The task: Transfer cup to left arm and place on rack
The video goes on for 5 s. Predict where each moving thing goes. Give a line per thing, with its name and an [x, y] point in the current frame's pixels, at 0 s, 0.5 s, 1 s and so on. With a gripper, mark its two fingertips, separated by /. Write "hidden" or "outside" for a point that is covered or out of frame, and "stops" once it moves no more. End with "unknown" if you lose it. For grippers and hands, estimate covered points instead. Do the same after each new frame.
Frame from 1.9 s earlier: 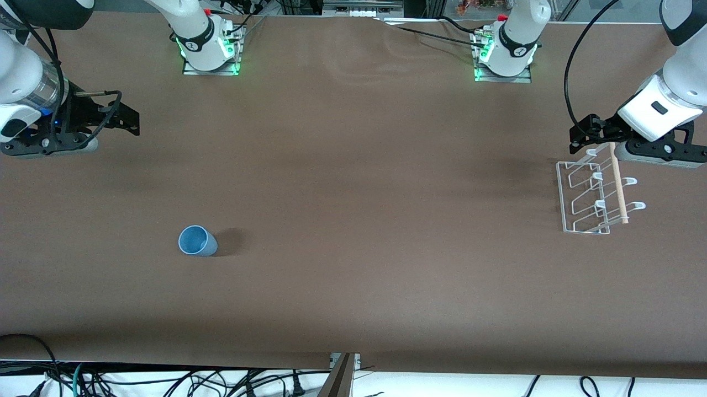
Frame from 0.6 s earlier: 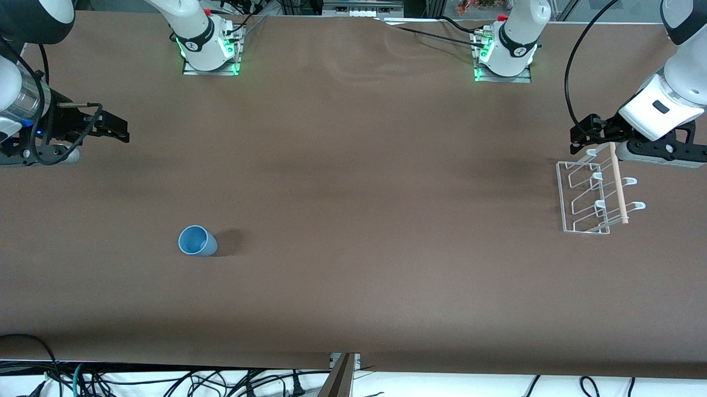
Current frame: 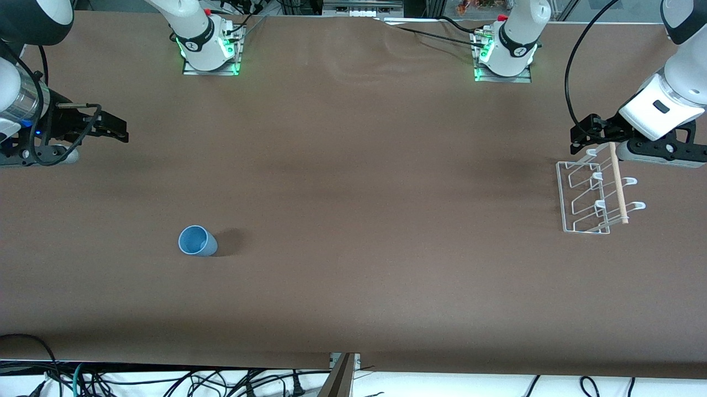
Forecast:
blue plastic cup: [198, 240] [198, 240] [198, 240] [198, 240] [198, 240] [198, 240] [198, 240] [214, 242] [273, 234] [360, 209] [416, 187]
robot's left gripper: [573, 151]/[617, 157] [573, 151]/[617, 157] [573, 151]/[617, 157] [573, 151]/[617, 157] [573, 151]/[617, 157] [573, 151]/[617, 157] [573, 151]/[617, 157] [573, 151]/[617, 157] [573, 151]/[617, 157] [545, 155]/[585, 163] [506, 153]/[534, 177]
robot's right gripper: [82, 141]/[125, 139] [83, 141]/[125, 139] [83, 141]/[126, 139] [90, 162]/[131, 159] [124, 227]/[161, 223] [156, 238]/[188, 234] [171, 237]/[193, 235] [200, 239]/[201, 239] [266, 233]/[267, 234] [357, 198]/[358, 199] [416, 177]/[416, 178]

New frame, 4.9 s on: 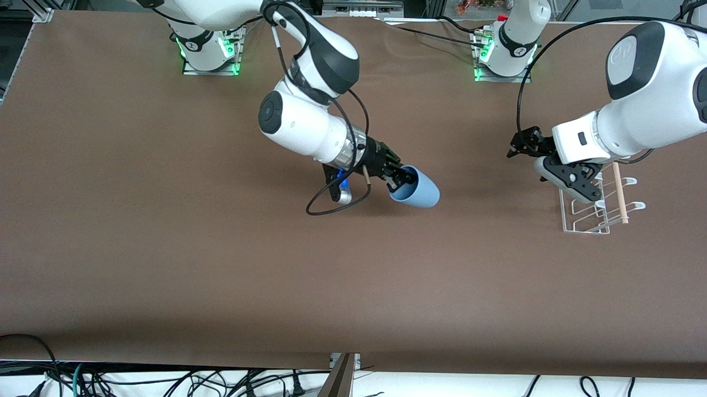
blue plastic cup: [415, 187] [421, 183] [423, 180] [425, 178] [425, 178] [428, 178] [445, 181] [483, 177] [544, 163] [605, 150] [615, 144]
robot's left gripper: [510, 154]/[540, 176] [487, 143]/[501, 179] [451, 157]/[459, 195] [433, 165]/[439, 203] [427, 170]/[430, 198] [428, 171]/[431, 199] [450, 173]/[453, 199] [499, 169]/[503, 195] [575, 161]/[587, 183] [611, 141]/[631, 158] [621, 128]/[642, 144]
robot's right gripper: [413, 178]/[414, 180] [419, 173]/[420, 175] [424, 168]/[425, 169] [424, 168]/[425, 169] [426, 168]/[427, 169] [418, 171]/[423, 180] [353, 199]/[355, 233] [229, 205]/[219, 247] [171, 209]/[155, 252] [149, 176]/[141, 212] [117, 139]/[138, 157]

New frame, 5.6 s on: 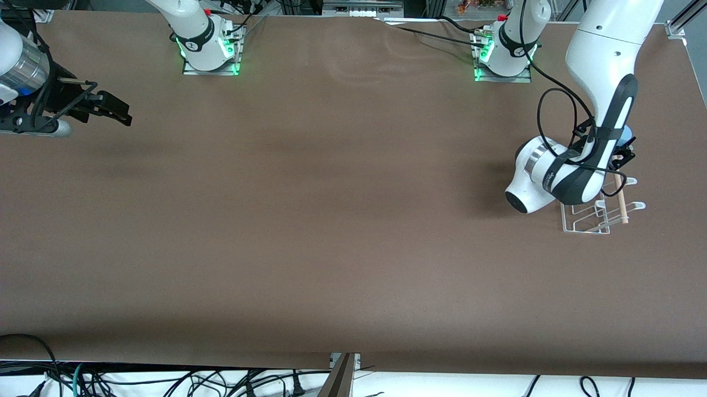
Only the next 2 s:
blue plastic cup: [616, 139] hidden hidden hidden [578, 165]
robot's left gripper: [617, 121]/[635, 138] [606, 121]/[628, 144] [608, 123]/[637, 145] [593, 124]/[635, 138] [562, 140]/[607, 148]
robot's right gripper: [88, 120]/[128, 123] [80, 149]/[120, 150] [83, 145]/[124, 145] [92, 145]/[132, 144] [93, 146]/[133, 145]

